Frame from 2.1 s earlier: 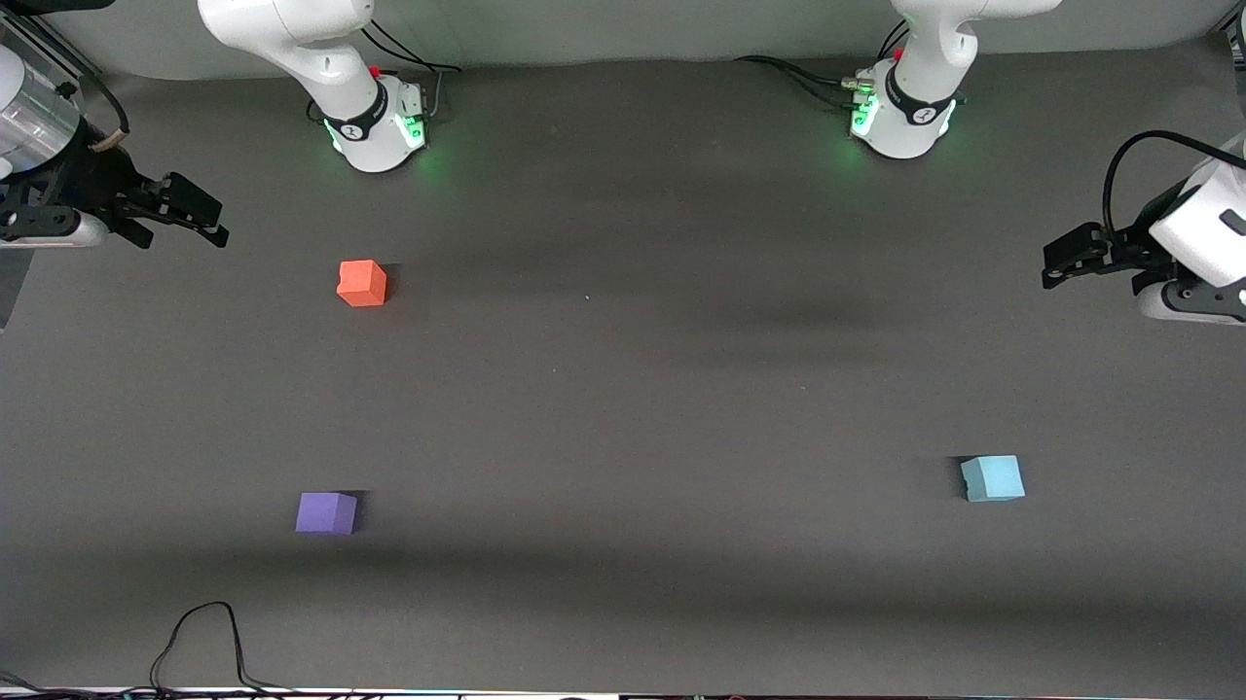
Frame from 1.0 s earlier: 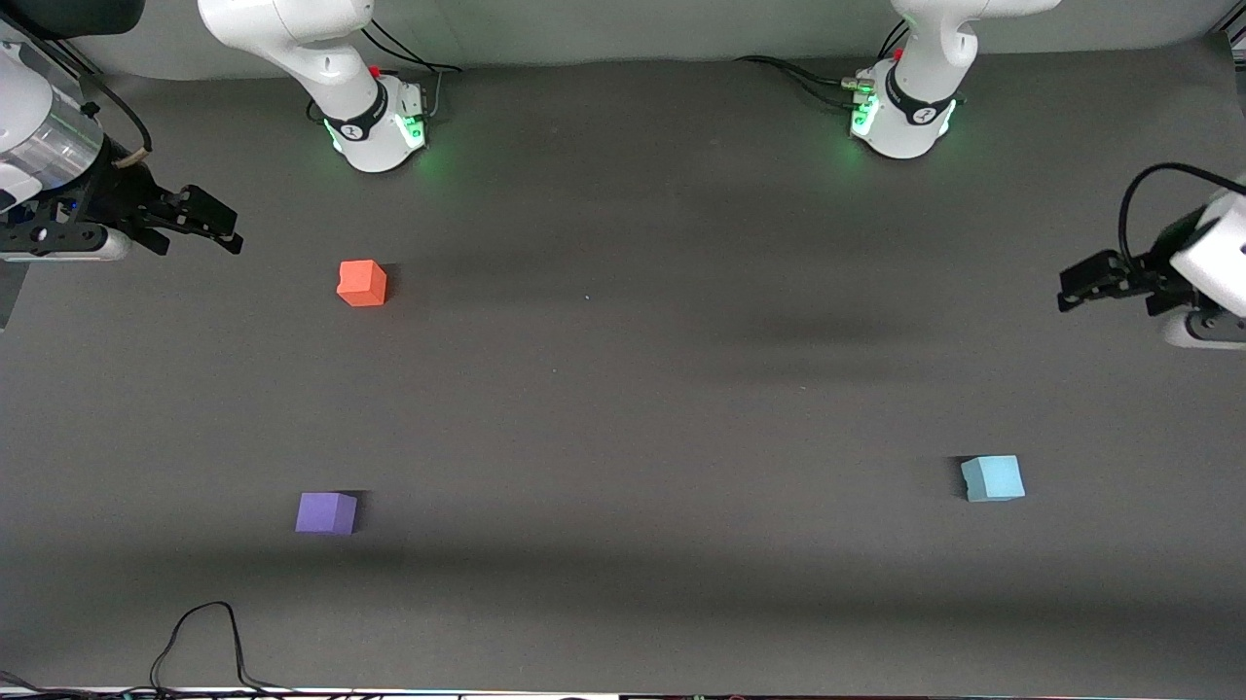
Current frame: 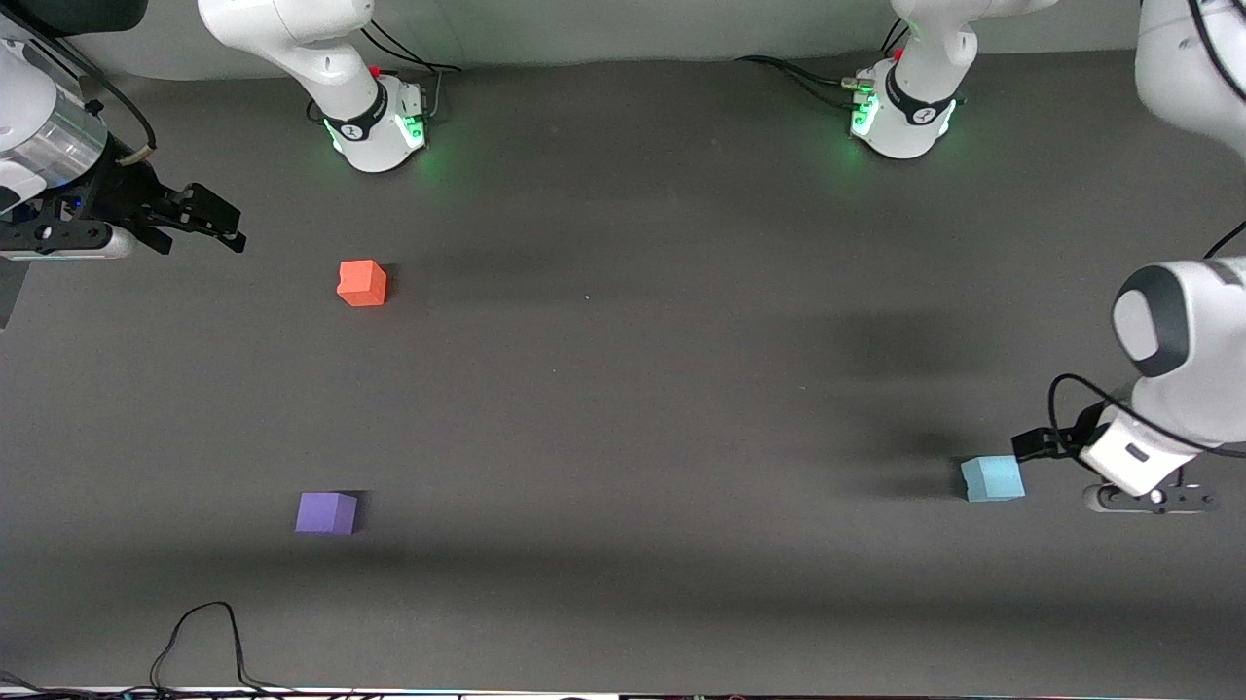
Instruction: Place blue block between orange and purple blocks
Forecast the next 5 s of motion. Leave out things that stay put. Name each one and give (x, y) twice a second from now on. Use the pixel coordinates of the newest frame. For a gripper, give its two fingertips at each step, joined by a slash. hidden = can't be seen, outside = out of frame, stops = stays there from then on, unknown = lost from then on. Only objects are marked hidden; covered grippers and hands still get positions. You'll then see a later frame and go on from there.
light blue block: (993, 478) (993, 478) (993, 478) (996, 480) (1035, 482) (1061, 458) (927, 415) (757, 368) (588, 321) (581, 335) (582, 344)
robot's left gripper: (1020, 457)/(1085, 457) (978, 476)/(1035, 476) (970, 481)/(1024, 481) (978, 483)/(1011, 482) (1012, 487)/(1045, 485) (1052, 463)/(1090, 462) (877, 421)/(915, 420) (687, 359)/(723, 354) (569, 326)/(601, 323) (564, 343)/(591, 341) (566, 347)/(593, 345)
robot's right gripper: (172, 247)/(239, 246) (158, 248)/(224, 248) (156, 251)/(222, 251) (157, 251)/(223, 252) (160, 253)/(226, 253) (161, 255)/(227, 255) (154, 255)/(219, 256) (155, 255)/(220, 256) (157, 267)/(222, 269) (160, 267)/(225, 269) (171, 271)/(236, 273)

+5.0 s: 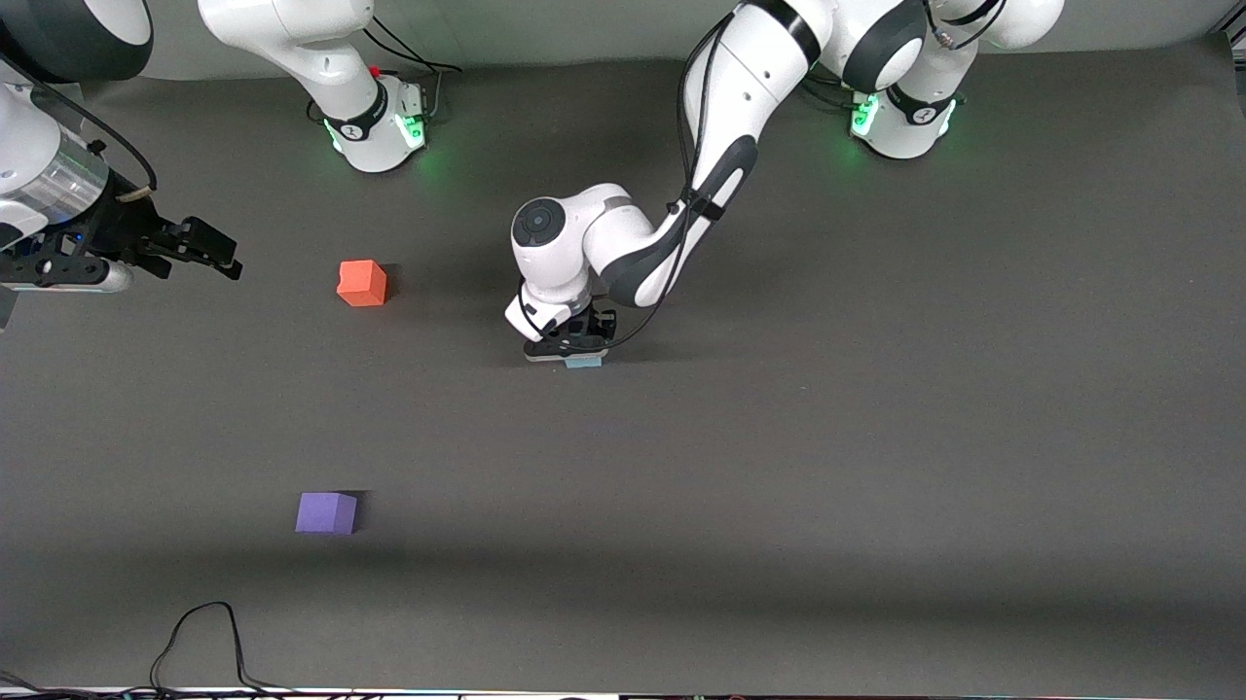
light blue block: (582, 344) (580, 344) hidden (580, 344) (580, 344) hidden hidden (568, 353) (446, 371) (299, 353) (307, 365)
robot's left gripper: (566, 347)/(593, 345) (554, 347)/(603, 343) (577, 355)/(635, 349) (794, 415)/(861, 411) (974, 410)/(1045, 408) (1066, 351)/(1149, 349) (1075, 312)/(1160, 313) (1074, 306)/(1161, 310) stops
robot's right gripper: (170, 271)/(235, 272) (183, 275)/(248, 275) (266, 278)/(330, 278) (435, 306)/(496, 304) (538, 345)/(592, 347) (562, 359)/(612, 360) (562, 349)/(604, 350) (553, 360)/(582, 362) (429, 377)/(462, 378) (279, 360)/(313, 362) (290, 373)/(320, 372)

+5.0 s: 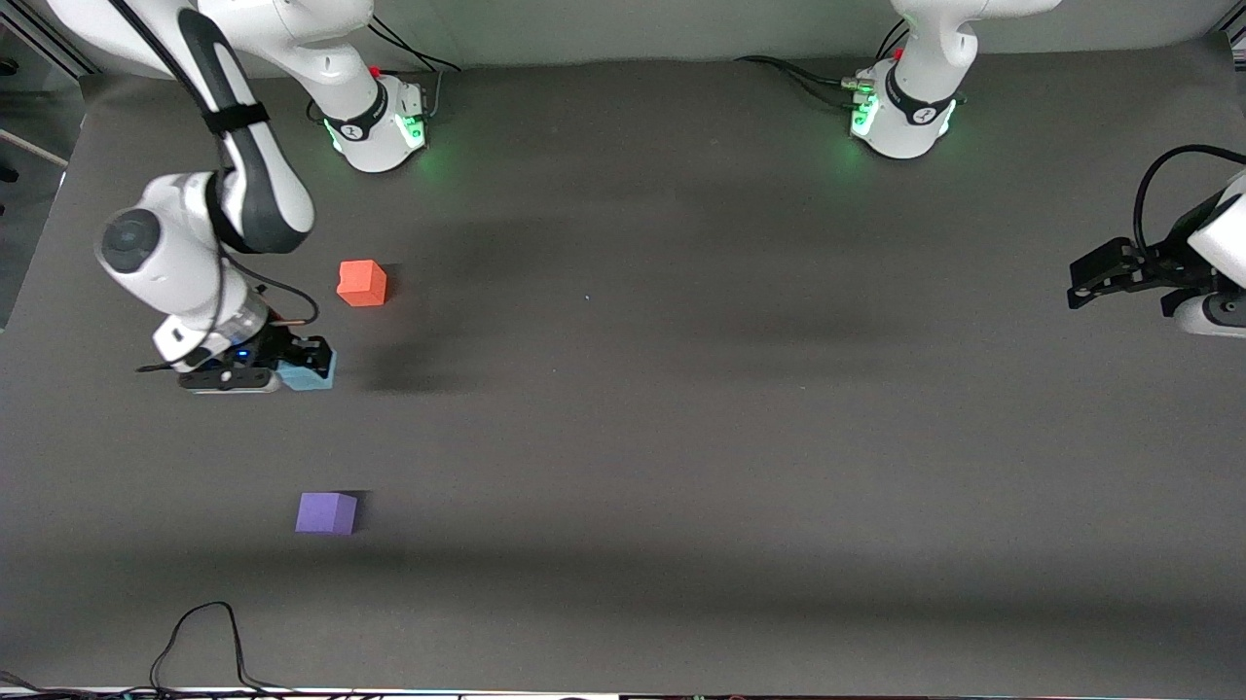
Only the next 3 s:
light blue block: (308, 366) (334, 379) (354, 389) stops
robot's right gripper: (294, 372)/(324, 372) (326, 389)/(354, 389) (331, 395)/(371, 395) (289, 391)/(342, 390) (203, 334)/(265, 330) (159, 308)/(223, 305) (152, 293)/(217, 289)

